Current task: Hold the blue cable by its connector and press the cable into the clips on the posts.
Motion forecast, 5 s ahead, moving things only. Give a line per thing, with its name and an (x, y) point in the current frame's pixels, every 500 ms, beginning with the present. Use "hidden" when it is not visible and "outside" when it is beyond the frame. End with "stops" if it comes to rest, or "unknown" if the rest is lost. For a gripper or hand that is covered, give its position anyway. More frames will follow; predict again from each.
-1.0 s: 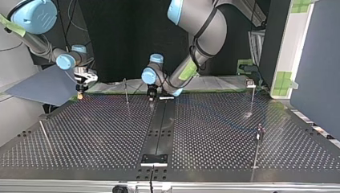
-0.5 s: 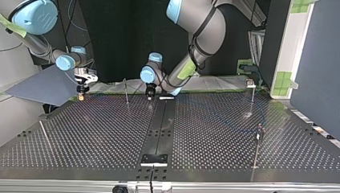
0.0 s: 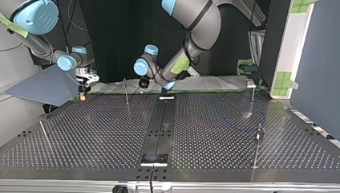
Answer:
blue cable: (198, 97) (200, 93) (202, 90) stops
robot's left gripper: (143, 90) (131, 82) (133, 81) (128, 78) (128, 77) (129, 77) (127, 76) (129, 83) (130, 84) (130, 83) (131, 77)
robot's right gripper: (86, 96) (88, 96) (90, 96) (90, 96) (90, 96) (90, 95) (90, 95) (91, 95) (92, 95) (93, 95) (95, 95)

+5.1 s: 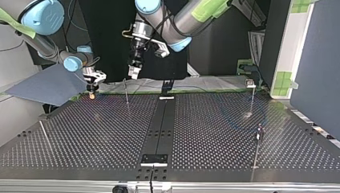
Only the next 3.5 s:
robot's left gripper: (133, 76) (143, 72) (150, 65) (162, 57) stops

